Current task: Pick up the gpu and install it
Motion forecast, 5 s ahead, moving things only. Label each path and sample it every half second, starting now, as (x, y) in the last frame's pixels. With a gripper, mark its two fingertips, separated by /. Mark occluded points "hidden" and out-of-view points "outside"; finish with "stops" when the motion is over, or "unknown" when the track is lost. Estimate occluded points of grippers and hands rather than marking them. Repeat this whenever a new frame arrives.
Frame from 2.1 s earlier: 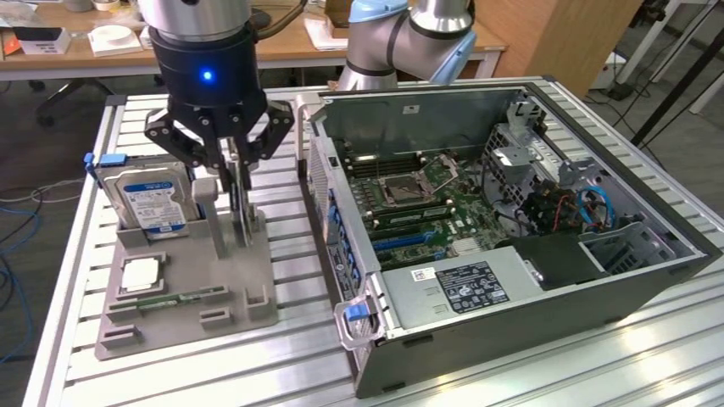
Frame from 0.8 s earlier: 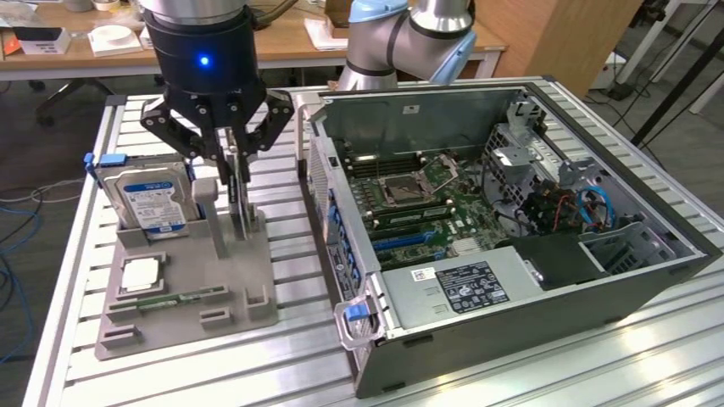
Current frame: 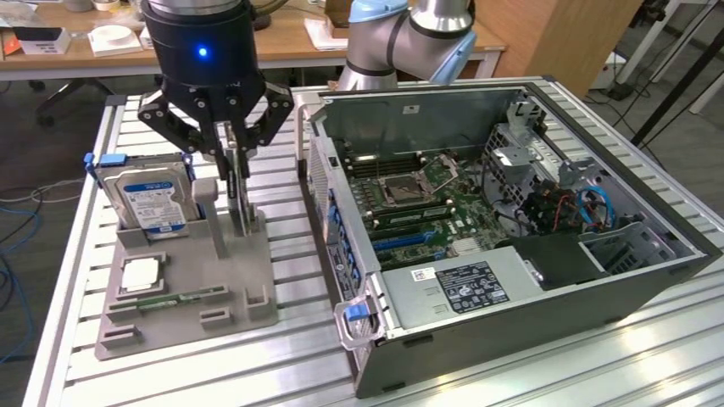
graphics card: (235, 182) (235, 179) (235, 177) (234, 174) (234, 171) (233, 168) (232, 164) (232, 160) (231, 157) (230, 154) (229, 151)
gripper: (243, 174)/(227, 176) (243, 171)/(226, 173) (242, 169)/(226, 171) (242, 167)/(226, 169) (242, 164)/(225, 166) (241, 162)/(224, 163) (241, 158)/(224, 160) (240, 155)/(223, 157) (240, 153)/(223, 154) (239, 149)/(222, 151) (239, 146)/(221, 148)

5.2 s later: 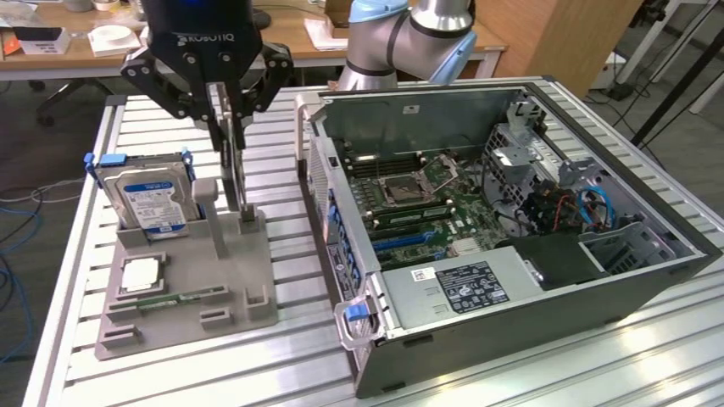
graphics card: (228, 149) (228, 148) (228, 148) (231, 148) (235, 147) (235, 147) (236, 147) (238, 147) (241, 147) stops
gripper: (239, 145)/(221, 147) (238, 144)/(221, 146) (239, 144)/(221, 146) (241, 144)/(224, 145) (244, 143)/(227, 145) (244, 143)/(227, 145) (244, 143)/(227, 145) (246, 143)/(229, 145) (249, 143)/(232, 145) (252, 143)/(235, 144) (255, 142)/(238, 144)

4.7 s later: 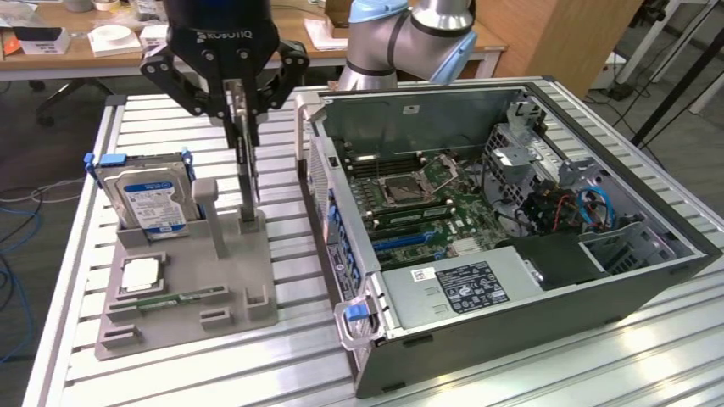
graphics card: (244, 147) (247, 146) (250, 146) (254, 146) (257, 146) (260, 145) (263, 145) (266, 145) (268, 145) stops
gripper: (253, 143)/(236, 144) (256, 142)/(239, 144) (259, 142)/(242, 144) (262, 142)/(245, 143) (265, 141)/(248, 143) (267, 141)/(251, 143) (270, 141)/(253, 142) (273, 141)/(256, 142) (275, 140)/(259, 142) stops

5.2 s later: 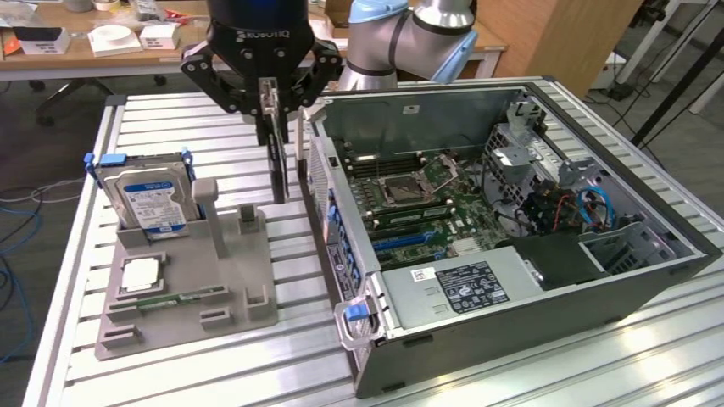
graphics card: (275, 144) (278, 144) (282, 144) (285, 143) (289, 143) (293, 143) (297, 142) (302, 142) (307, 142) (311, 142) (315, 142)
gripper: (281, 140)/(265, 141) (284, 140)/(268, 141) (287, 139)/(271, 141) (291, 139)/(275, 140) (294, 139)/(278, 140) (298, 138)/(282, 140) (302, 138)/(286, 139) (306, 137)/(290, 139) (311, 137)/(295, 139) (315, 137)/(299, 138) (319, 136)/(303, 138)

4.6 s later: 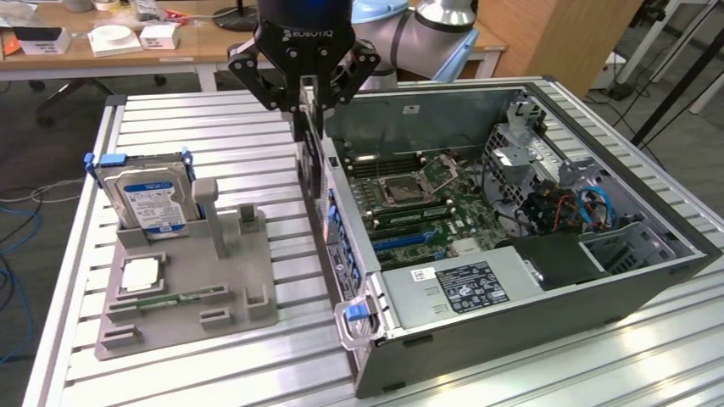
graphics card: (312, 142) (316, 142) (321, 141) (326, 141) (331, 141) (335, 141) (339, 140) (342, 140) (345, 140) (350, 140) (354, 140)
gripper: (316, 136)/(300, 138) (320, 136)/(304, 138) (324, 136)/(309, 137) (329, 135)/(313, 137) (333, 135)/(318, 136) (337, 135)/(322, 136) (341, 134)/(326, 136) (345, 134)/(330, 135) (348, 133)/(333, 135) (352, 133)/(337, 135) (356, 133)/(341, 134)

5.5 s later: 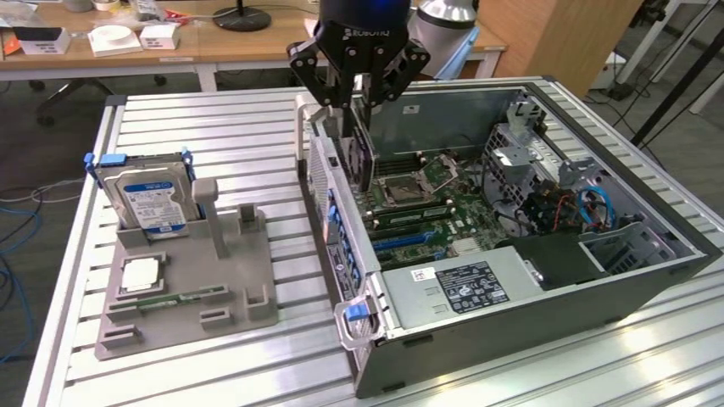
graphics card: (359, 140) (364, 140) (370, 139) (376, 139) (381, 139) (386, 138) (391, 138) (396, 138) (402, 137) (406, 137) (411, 137)
gripper: (361, 132)/(346, 134) (366, 132)/(351, 133) (371, 131)/(357, 133) (377, 131)/(362, 132) (382, 130)/(367, 132) (387, 130)/(372, 131) (392, 129)/(378, 131) (397, 129)/(383, 130) (401, 129)/(387, 130) (405, 128)/(392, 129) (409, 128)/(396, 129)

